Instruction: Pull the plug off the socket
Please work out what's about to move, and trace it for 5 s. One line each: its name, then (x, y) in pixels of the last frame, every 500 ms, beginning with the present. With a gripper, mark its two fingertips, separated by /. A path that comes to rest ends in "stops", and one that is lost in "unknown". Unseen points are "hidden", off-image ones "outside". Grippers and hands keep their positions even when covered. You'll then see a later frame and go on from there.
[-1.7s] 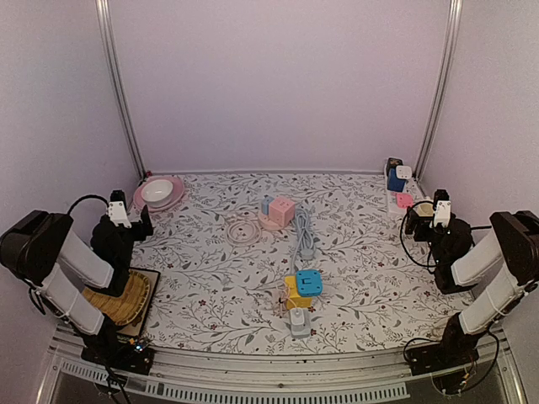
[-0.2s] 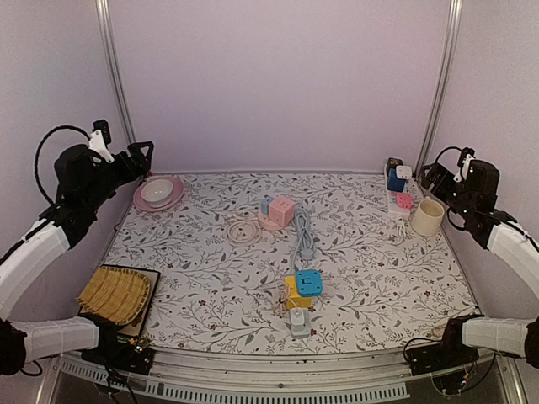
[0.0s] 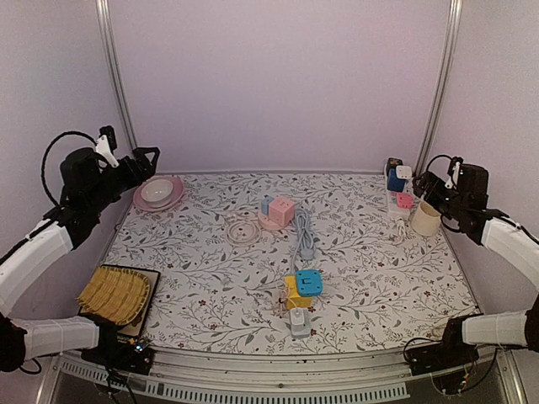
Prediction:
white power strip: (397, 194) (397, 194) (397, 194) (396, 195) (375, 222) (357, 245) (355, 250) stops
pink plug adapter: (404, 199) (404, 199) (404, 199) (402, 201) (376, 231) (361, 257) (362, 262) stops
dark blue cube socket: (396, 180) (396, 180) (396, 180) (395, 182) (375, 206) (357, 228) (354, 234) stops
white square plug adapter: (403, 173) (403, 173) (403, 173) (403, 174) (384, 198) (367, 220) (364, 225) stops
dark patterned cube socket: (393, 167) (393, 167) (393, 167) (394, 168) (380, 190) (360, 209) (355, 213) stops
robot's left gripper: (137, 163)/(159, 151) (177, 212)/(203, 206) (167, 209)/(193, 203) (163, 204)/(186, 197) (209, 241)/(233, 240) (233, 261)/(260, 263) (252, 273)/(280, 278) (259, 272)/(289, 275) (264, 279)/(294, 284) (265, 284)/(296, 288) (265, 285)/(295, 289)
robot's right gripper: (415, 179)/(437, 196) (398, 213)/(422, 226) (392, 217)/(411, 224) (393, 224)/(399, 226) (358, 258)/(363, 258) (342, 298)/(357, 294) (330, 275)/(350, 273) (306, 278)/(324, 278) (307, 282)/(321, 286) (306, 283)/(314, 287) (308, 279)/(310, 281)

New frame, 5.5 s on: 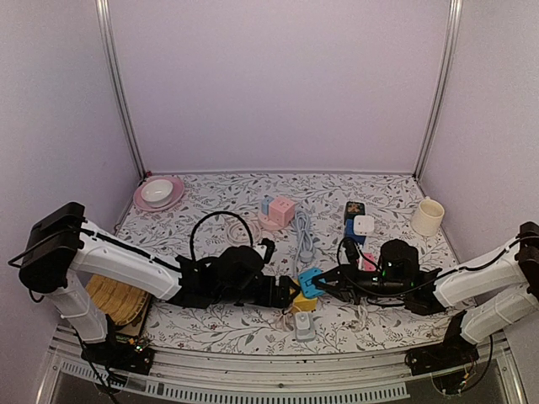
light blue plug adapter: (312, 283) (310, 265) (345, 248) (392, 240) (401, 248) (390, 259) (390, 259) hidden (390, 259) stops
robot's left gripper: (268, 288)/(299, 291) (270, 288)/(300, 291) (269, 285)/(300, 290) (267, 278)/(298, 283) (260, 271)/(292, 276) (254, 275)/(286, 281) (257, 277)/(288, 283) (261, 282)/(293, 288) (261, 278)/(293, 285) (259, 278)/(292, 285) (264, 278)/(296, 283)
robot's right gripper: (312, 282)/(314, 285) (314, 265)/(314, 268) (347, 247)/(348, 249) (398, 232)/(402, 235) (407, 245)/(412, 250) (400, 240)/(412, 252) (382, 243)/(394, 250) (336, 291)/(354, 291) (296, 327)/(321, 318) (293, 326)/(316, 318) (305, 319)/(315, 314)

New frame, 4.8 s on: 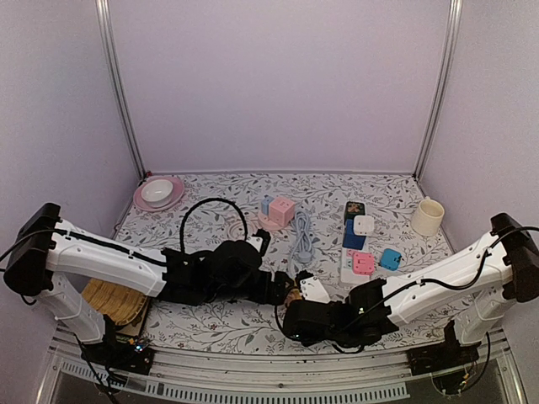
yellow cube socket: (299, 298) (305, 297) (311, 292) (316, 289) (317, 285) (316, 288) (318, 284) (317, 286) (316, 286) (316, 282) (311, 284)
robot's left gripper: (260, 278)/(293, 284) (268, 283)/(300, 288) (274, 279)/(306, 284) (278, 276)/(311, 279) (279, 277)/(310, 278) (281, 279)/(312, 280) stops
robot's right gripper: (300, 320)/(310, 316) (307, 319)/(317, 313) (310, 316)/(320, 311) (310, 311)/(319, 306) (313, 306)/(322, 301) (312, 311)/(321, 305) (316, 305)/(325, 301) (313, 308)/(322, 302) (315, 307)/(323, 301) (311, 296)/(319, 292) (314, 286)/(322, 282)

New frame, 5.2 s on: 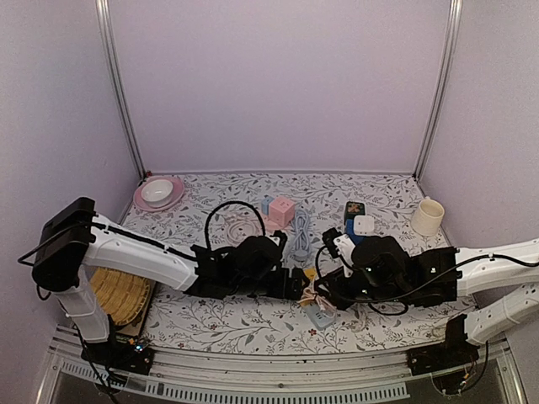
small white charger with cable: (323, 292) (343, 262) (389, 244) (401, 256) (413, 267) (420, 275) (422, 279) hidden hidden hidden hidden
robot's left gripper: (276, 280)/(308, 283) (259, 268)/(292, 272) (247, 274)/(280, 278) (245, 277)/(278, 280) (245, 277)/(277, 281) (245, 278)/(277, 282) (247, 278)/(279, 282) (248, 282)/(280, 287) (261, 276)/(294, 284) (300, 267)/(326, 289) (303, 273)/(322, 297)
robot's right gripper: (314, 284)/(322, 279) (341, 257)/(349, 255) (401, 231)/(408, 235) (422, 245)/(428, 250) (415, 244)/(432, 259) (416, 230)/(438, 248) (405, 222)/(427, 237) (346, 263)/(374, 263) (324, 285)/(352, 279) (340, 282)/(367, 279) (341, 283)/(369, 279)

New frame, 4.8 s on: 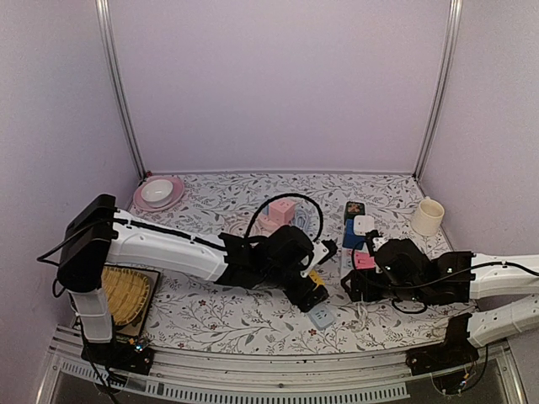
yellow cube socket: (309, 286) (306, 286) (300, 287) (291, 290) hidden hidden hidden hidden (275, 280) (237, 284) (217, 288)
grey-blue power strip: (311, 303) (309, 303) (304, 304) (293, 307) (285, 309) stops
robot's left gripper: (304, 271)/(326, 297) (302, 275)/(317, 291) (289, 280)/(308, 293) (282, 286)/(303, 296) (276, 287)/(297, 298) (274, 286)/(295, 298) (273, 287)/(294, 301) (270, 285)/(292, 296) (266, 271)/(289, 278) (212, 272)/(231, 271) (206, 284)/(227, 279)
robot's right gripper: (341, 282)/(369, 279) (340, 287)/(367, 283) (325, 292)/(348, 288) (317, 314)/(339, 310) (302, 317)/(323, 313) (294, 312)/(315, 310) (292, 312)/(313, 310) (289, 312)/(311, 309) (291, 311)/(313, 308) (303, 301)/(327, 297) (329, 274)/(353, 273)

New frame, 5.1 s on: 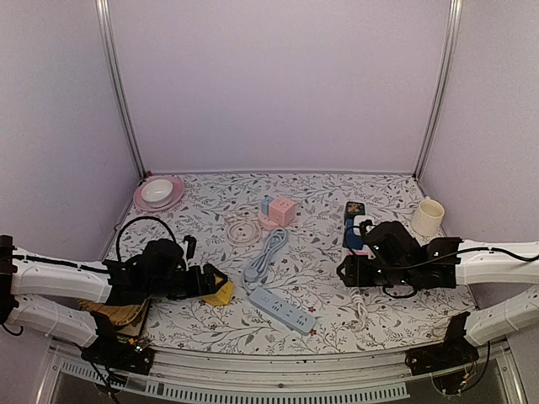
yellow cube socket: (217, 290) (216, 290) (216, 290) (210, 290) (202, 290) stops
white power strip: (355, 250) (355, 250) (355, 250) (355, 250) (355, 250) (355, 250) (355, 250) (355, 250) (354, 250) (348, 255) (323, 276)
pink plug adapter: (363, 263) (363, 263) (363, 263) (363, 263) (363, 263) (363, 263) (363, 263) (362, 261) (362, 261) (356, 263) (335, 285)
dark blue cube socket: (354, 234) (354, 234) (354, 234) (354, 234) (354, 234) (354, 234) (354, 234) (354, 234) (353, 234) (347, 238) (321, 258)
white square plug adapter: (364, 225) (364, 225) (364, 225) (364, 225) (364, 225) (364, 225) (364, 225) (364, 225) (363, 225) (356, 228) (329, 247)
dark patterned cube socket: (355, 213) (355, 213) (355, 213) (355, 213) (355, 213) (355, 213) (355, 213) (355, 213) (354, 213) (346, 217) (314, 235)
robot's left gripper: (204, 284)/(227, 278) (189, 274)/(215, 267) (208, 266)/(239, 266) (218, 275)/(249, 277) (205, 275)/(235, 275) (209, 275)/(239, 276) (218, 272)/(249, 273) (222, 272)/(253, 274) (223, 272)/(254, 274) (230, 275)/(261, 277) (261, 284)/(292, 288)
robot's right gripper: (337, 270)/(361, 270) (356, 266)/(380, 268) (362, 263)/(385, 267) (364, 258)/(385, 264) (363, 257)/(383, 263) (362, 261)/(379, 268) (359, 260)/(372, 266) (360, 255)/(372, 260) (359, 256)/(368, 261) (355, 262)/(358, 264) (333, 288)/(337, 289)

